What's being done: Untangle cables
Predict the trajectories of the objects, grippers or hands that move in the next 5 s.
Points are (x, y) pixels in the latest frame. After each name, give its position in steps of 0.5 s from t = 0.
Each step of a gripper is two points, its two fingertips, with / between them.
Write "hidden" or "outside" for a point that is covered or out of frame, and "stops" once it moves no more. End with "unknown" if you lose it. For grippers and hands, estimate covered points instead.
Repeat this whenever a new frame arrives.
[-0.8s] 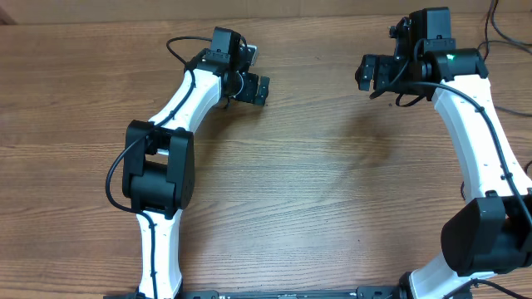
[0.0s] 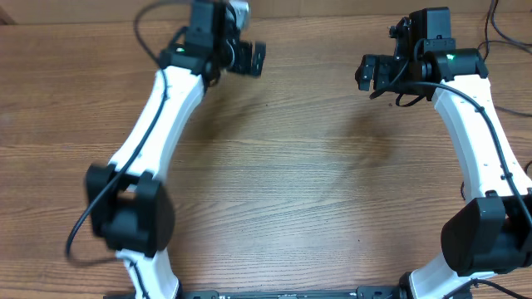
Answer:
robot's left gripper: (226, 42)/(264, 51) (225, 16)/(271, 40) (185, 89)/(236, 113) (161, 149)/(209, 163) (159, 169)/(204, 178) (155, 172)/(200, 180) stops
robot's right gripper: (359, 77)/(399, 80) (359, 77)/(399, 80) (359, 77)/(399, 80) (359, 77)/(399, 80) (359, 77)/(399, 80) (359, 77)/(399, 80) (359, 77)/(399, 80) (359, 77)/(399, 80) (359, 77)/(399, 80) (351, 63)/(392, 64) (342, 100)/(381, 97)

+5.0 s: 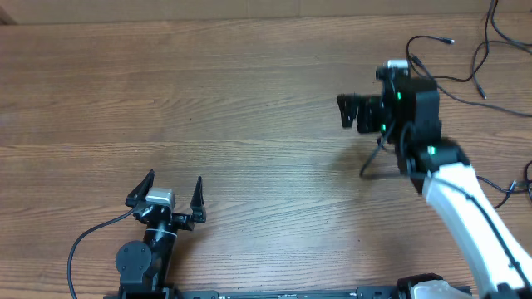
robot's right gripper: (342, 100)/(381, 97) (349, 150)/(387, 143) (357, 173)/(395, 166) (366, 173)/(406, 167) (363, 176)/(406, 162) (366, 175)/(410, 162) (367, 174)/(411, 162) (371, 172)/(415, 163) stops

